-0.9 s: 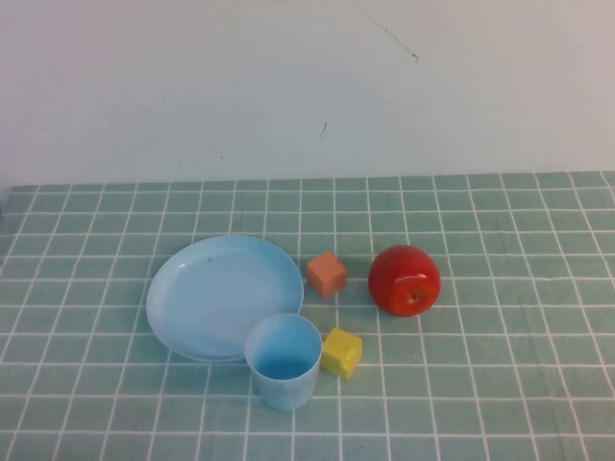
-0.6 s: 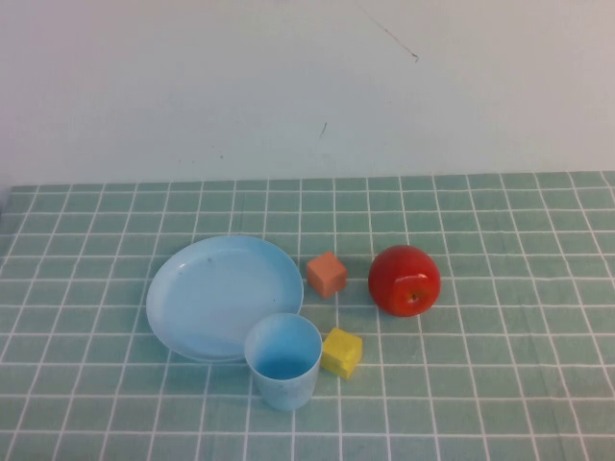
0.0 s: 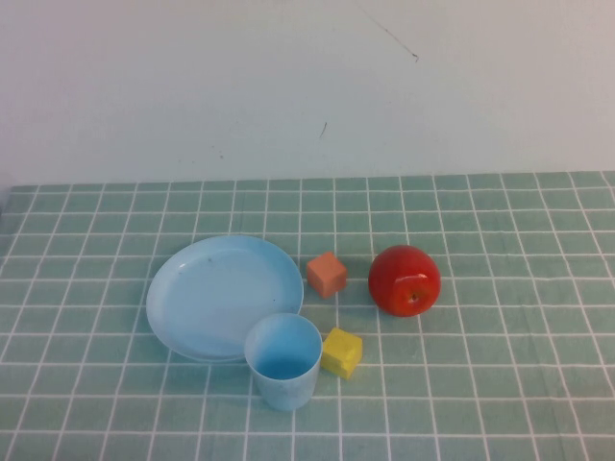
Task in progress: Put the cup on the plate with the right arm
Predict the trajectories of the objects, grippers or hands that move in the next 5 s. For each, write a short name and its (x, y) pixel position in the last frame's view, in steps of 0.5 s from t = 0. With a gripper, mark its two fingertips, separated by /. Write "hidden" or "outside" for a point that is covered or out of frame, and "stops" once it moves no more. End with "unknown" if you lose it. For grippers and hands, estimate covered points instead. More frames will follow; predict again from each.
light blue cup: (283, 361) (283, 361) (283, 361) (283, 361) (283, 361) (283, 361) (283, 361) (283, 361) (283, 361) (283, 361) (270, 320)
robot's right gripper: outside outside outside outside outside outside (497, 205)/(497, 205) (407, 256)/(407, 256) (312, 292)/(325, 276) (304, 331)/(327, 307) (304, 329)/(305, 327)

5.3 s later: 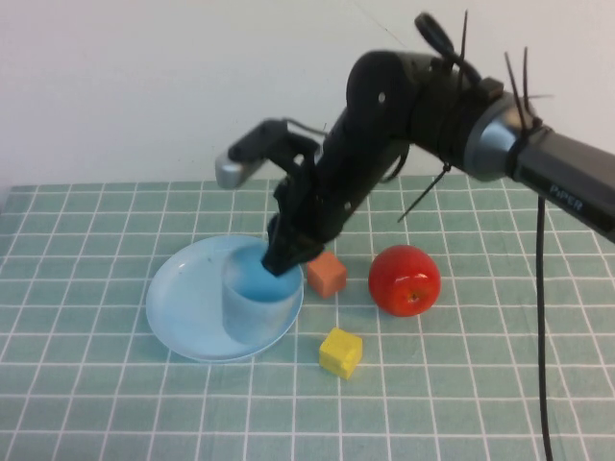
light blue cup: (261, 293) (251, 281) (244, 288) stops
robot's right gripper: (276, 268)/(277, 267) (260, 252)/(261, 251) (261, 263)/(267, 251) (311, 163)/(311, 162) (474, 98)/(474, 98) outside outside outside outside outside unknown

